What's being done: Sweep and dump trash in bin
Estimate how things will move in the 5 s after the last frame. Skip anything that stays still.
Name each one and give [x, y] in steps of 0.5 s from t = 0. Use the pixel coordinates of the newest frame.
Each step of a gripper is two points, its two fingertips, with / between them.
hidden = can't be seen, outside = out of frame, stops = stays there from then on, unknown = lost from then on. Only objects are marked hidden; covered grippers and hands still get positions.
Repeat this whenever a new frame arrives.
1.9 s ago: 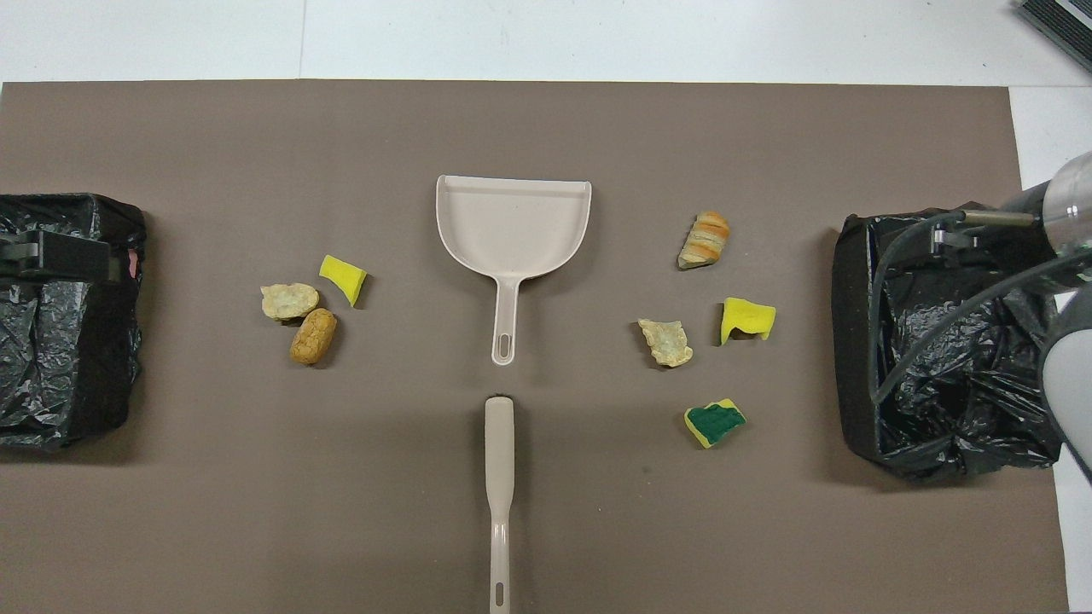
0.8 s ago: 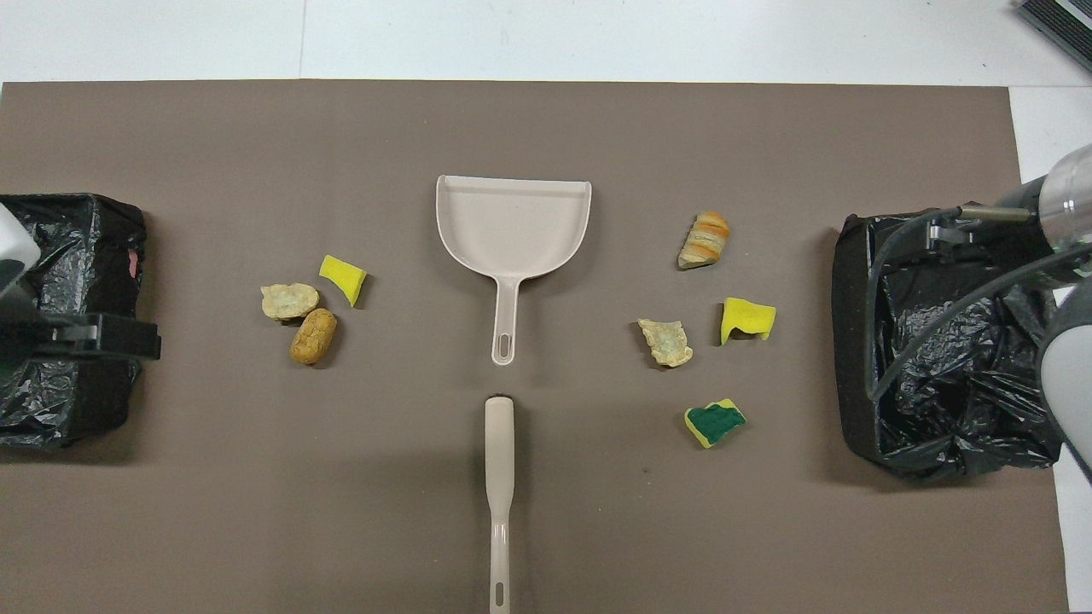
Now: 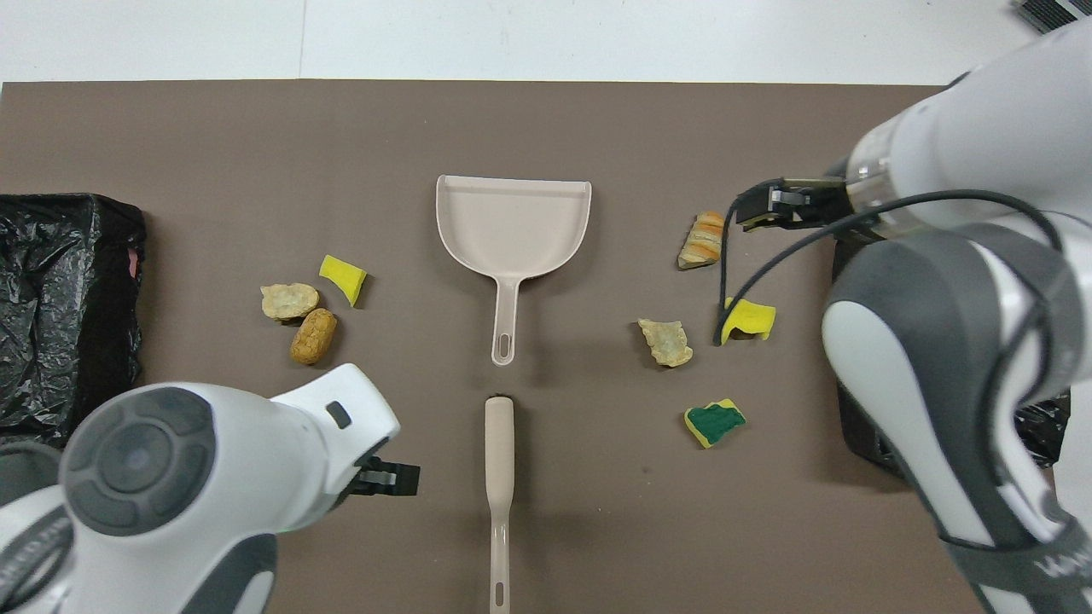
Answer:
beige dustpan: [512, 244] [512, 244] [512, 244] [513, 244] [516, 238] [513, 221] [503, 243] [518, 267] stops
beige hand brush: [498, 498] [498, 498] [498, 498] [497, 498] [478, 495] [403, 486] [263, 438] [185, 392] [252, 377] [316, 370] [409, 368]
small striped bread piece: [288, 300] [288, 300] [288, 300] [288, 300] [288, 300] [288, 300] [288, 300] [288, 300] [301, 299] [349, 290] [427, 278]
brown oval bread roll: [312, 336] [312, 336] [312, 336] [312, 336] [312, 336] [312, 336] [312, 336] [312, 336] [316, 336] [359, 331] [440, 321]
yellow sponge wedge: [343, 278] [343, 278] [343, 278] [343, 278] [343, 278] [343, 278] [343, 278] [343, 278] [343, 278] [365, 267] [409, 249]
robot's left gripper: [396, 476]/[315, 468] [503, 538]/[433, 532] [531, 556]/[465, 551] [518, 551]/[476, 549] [490, 551]/[472, 550] [416, 537]/[397, 538] [282, 490]/[260, 497] [200, 430]/[180, 438] [278, 422]/[260, 427] [349, 408]/[331, 412] [437, 416]/[420, 420]
robot's right gripper: [822, 231]/[740, 224] [632, 268]/[564, 258] [547, 299]/[484, 290] [535, 298]/[491, 292] [523, 296]/[503, 294] [543, 268]/[522, 274] [563, 270]/[548, 286] [584, 271]/[577, 291] [586, 264]/[584, 284] stops

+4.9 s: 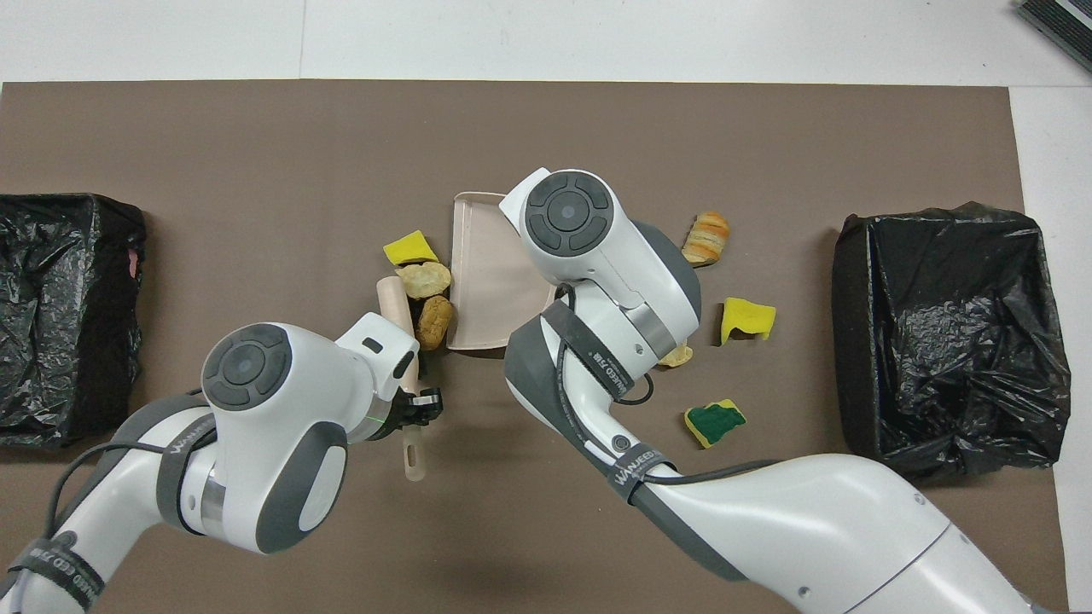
beige dustpan: [519, 275] [519, 275] [519, 275] [517, 275] [515, 275] [514, 275] [512, 276] [509, 276] [510, 275] [521, 268] [580, 244]
beige hand brush: [403, 370] [433, 358] [430, 329] [422, 339] [414, 352] [439, 365] [437, 370] [415, 380] [376, 423] [370, 470] [429, 492]
small striped bread piece: [423, 280] [441, 271] [463, 265] [468, 266] [472, 268] [501, 270] [517, 275] [516, 275] [516, 273] [531, 264] [593, 239]
brown oval bread roll: [433, 322] [462, 314] [472, 325] [469, 326] [466, 326] [498, 324] [500, 324] [498, 323] [498, 321] [511, 314] [573, 294]
yellow sponge wedge: [409, 249] [408, 249] [406, 251] [421, 256] [437, 262] [464, 263] [484, 270] [481, 271] [481, 270] [492, 263] [552, 240]
robot's left gripper: [423, 417]/[406, 421] [462, 386]/[444, 390] [379, 353]/[361, 357] [348, 351]/[331, 351] [406, 395]/[389, 393] [441, 412]/[424, 409] [437, 420]/[419, 416] [412, 433]/[393, 429] [372, 465]/[350, 466] [378, 541]/[357, 542] [470, 544]/[451, 546]
robot's right gripper: [580, 262]/[579, 283] [580, 262]/[578, 283] [577, 263]/[576, 283] [577, 263]/[575, 284] [578, 267]/[576, 287] [577, 267]/[576, 287] [576, 267]/[575, 288] [574, 265]/[573, 286] [574, 265]/[572, 285] [591, 252]/[590, 273] [674, 218]/[674, 240]

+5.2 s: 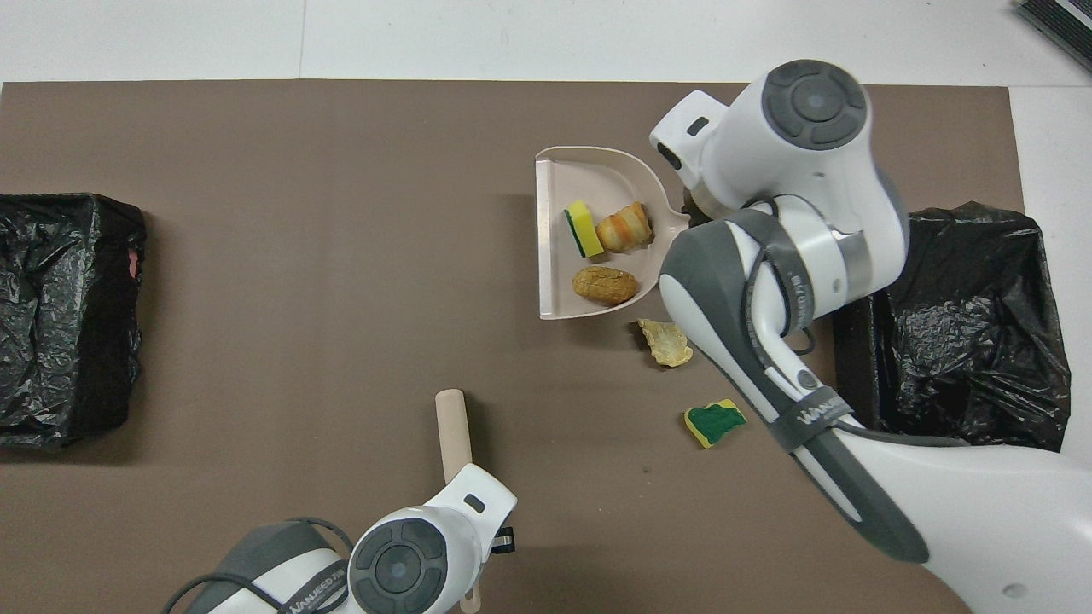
beige dustpan: [609, 232] [801, 230] [952, 283] [1005, 331] [1000, 331] [998, 327] [1049, 306] [1010, 269] [907, 215] [750, 151] [621, 138]
small striped bread piece: [625, 227] [822, 225] [971, 273] [1027, 316] [1006, 318] [931, 325] [921, 316] hidden [921, 316] stops
brown oval bread roll: [604, 285] [804, 289] [959, 340] [1018, 384] [997, 386] [928, 390] [937, 384] stops
yellow sponge wedge: [582, 229] [775, 230] [923, 279] [979, 327] [959, 331] [898, 338] stops
robot's left gripper: [476, 538]/[458, 541] [482, 535]/[453, 539] [483, 502]/[416, 516] [376, 432]/[300, 445] [212, 378]/[128, 388] [121, 323]/[31, 334] [116, 278]/[23, 282] [102, 276]/[5, 279] [83, 286]/outside [124, 307]/[27, 311] [111, 308]/[14, 313]
robot's right gripper: [729, 210]/[730, 233] [902, 207]/[904, 231] outside outside outside outside outside outside [1024, 212]/[1016, 240] [809, 184]/[791, 205] [646, 194]/[625, 202]

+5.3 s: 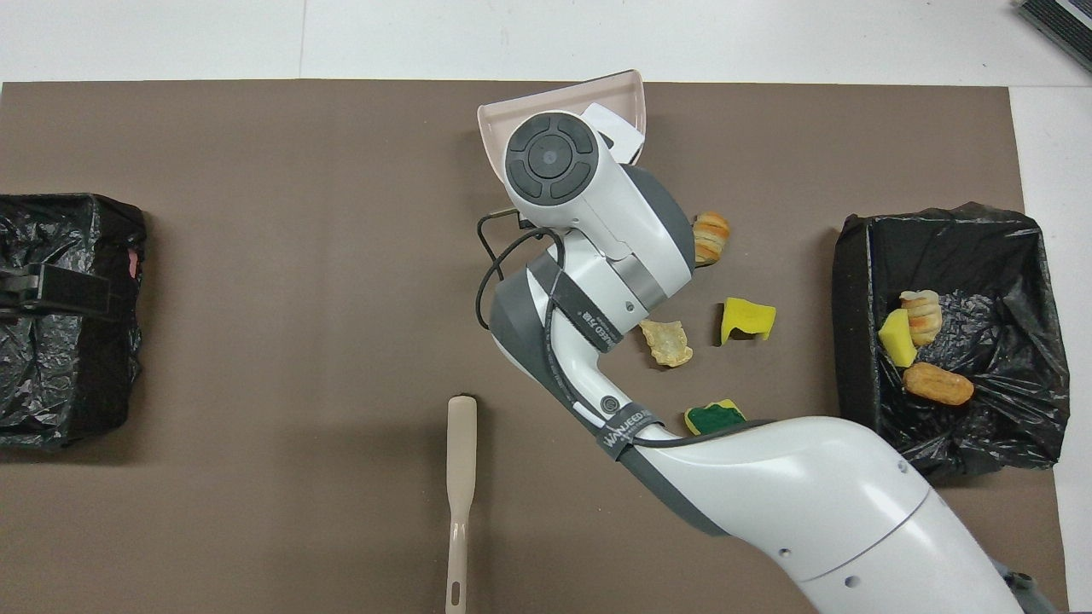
beige dustpan: [570, 157] [510, 200] [473, 231] [479, 243] stops
robot's right gripper: [591, 218]/[569, 221] [527, 254]/[506, 254] [486, 285]/[465, 285] [492, 288]/[470, 287] [496, 283]/[463, 282] [500, 349]/[444, 346] [508, 488]/[438, 487] [505, 546]/[444, 545] [491, 546]/[442, 546] [477, 546]/[439, 547] [467, 546]/[443, 546]

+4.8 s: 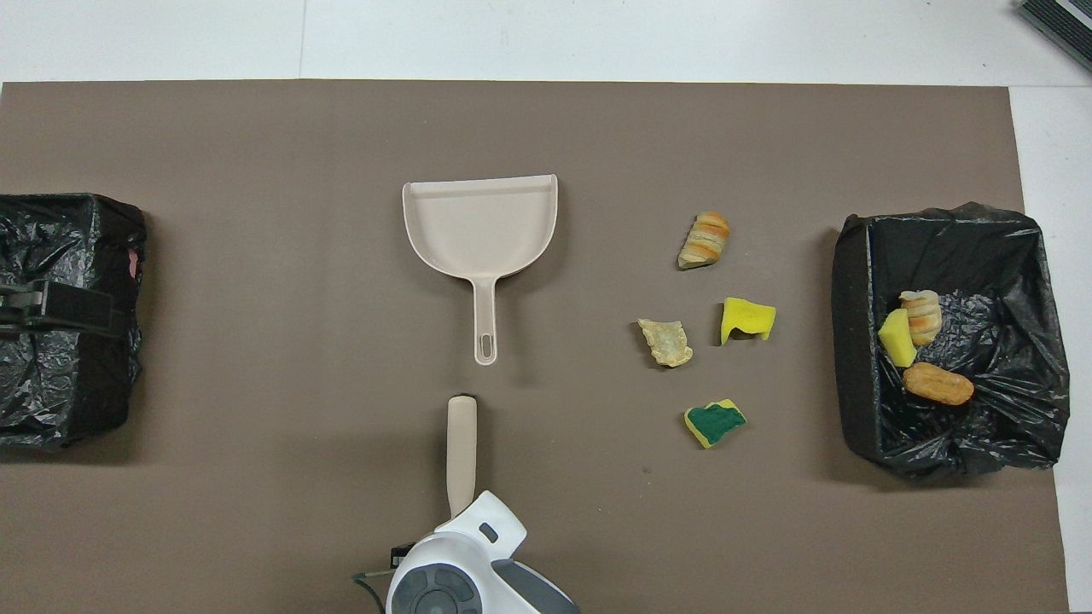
beige dustpan: [481, 246] [481, 246] [481, 246] [481, 246] [481, 246] [481, 246] [481, 246] [494, 239] [506, 232] [473, 267] [421, 304]
beige hand brush: [461, 498] [452, 498] [457, 496] [567, 471] [689, 434] [706, 445] [700, 479] [698, 425] [696, 372] [772, 365] [794, 367]
pale pastry scrap: [665, 343] [665, 343] [665, 343] [665, 343] [665, 343] [665, 343] [665, 342] [654, 321] [644, 299] stops
green and yellow sponge piece: [715, 421] [715, 421] [715, 421] [715, 421] hidden hidden [713, 421] [698, 380] [683, 339] stops
robot's left gripper: [113, 324]/[16, 329] [113, 324]/[16, 329] [113, 324]/[16, 329] [142, 329]/[47, 331] [401, 325]/[323, 328] [524, 329]/[461, 328] [520, 334]/[472, 332] [513, 346]/[483, 344] [489, 337]/[466, 332] [414, 346]/[397, 331] [309, 352]/[300, 330]
robot's right gripper: [469, 545]/[442, 546] [464, 546]/[446, 546] [485, 544]/[466, 544] [589, 510]/[569, 506] [687, 486]/[668, 479] [708, 513]/[690, 503] [688, 529]/[671, 518] [666, 466]/[650, 456] [681, 417]/[663, 407] [785, 412]/[765, 407] [809, 415]/[789, 413]

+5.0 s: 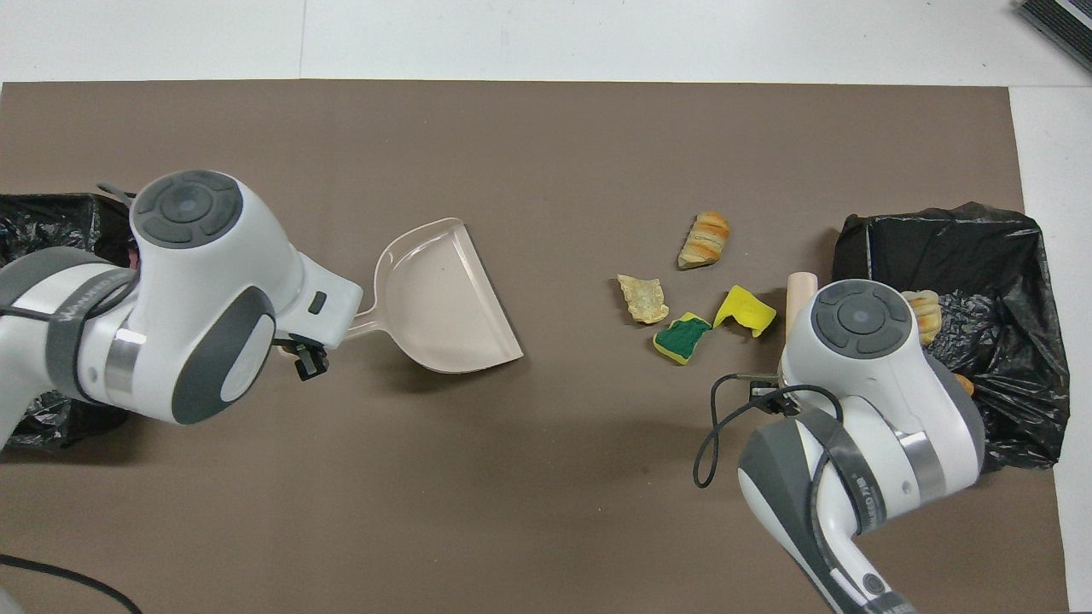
beige dustpan: [428, 305] [398, 313] [430, 343] [439, 345] [448, 346] [449, 346] [447, 334] stops
beige hand brush: [797, 368] [727, 368] [629, 378] [594, 383] [520, 395] [523, 380] [665, 319] [772, 265] [710, 264] [580, 310] [510, 350]
orange-striped croissant piece: [703, 239] [703, 239] [703, 239] [703, 239] [703, 239] [703, 239] [703, 239] [703, 239] [673, 257] [548, 309] [479, 337]
pale pastry scrap: [643, 298] [615, 295] [565, 288] [545, 286] [500, 279] [498, 273] [491, 265] [490, 264] [490, 264] [490, 264] [460, 266]
notched yellow sponge piece: [744, 310] [684, 310] [589, 312] [551, 318] [470, 333] [456, 339] [453, 326] [452, 324] [452, 324] [452, 324] [428, 321]
green and yellow sponge piece: [682, 338] [649, 348] [590, 368] [555, 371] [478, 384] [469, 385] [471, 371] [471, 368] [471, 368] [471, 368] [454, 375]
robot's left gripper: [317, 354]/[307, 332] [232, 353]/[225, 329] [313, 392]/[305, 369] [338, 404]/[330, 382] stops
robot's right gripper: [810, 416]/[790, 414] [727, 422]/[708, 423] [643, 422]/[625, 424] [575, 431]/[557, 433] [530, 442]/[512, 446] [598, 405]/[580, 409] [745, 332]/[725, 336] [828, 284]/[809, 290] [702, 305]/[685, 310] [560, 374]/[543, 379] [536, 413]/[518, 420]

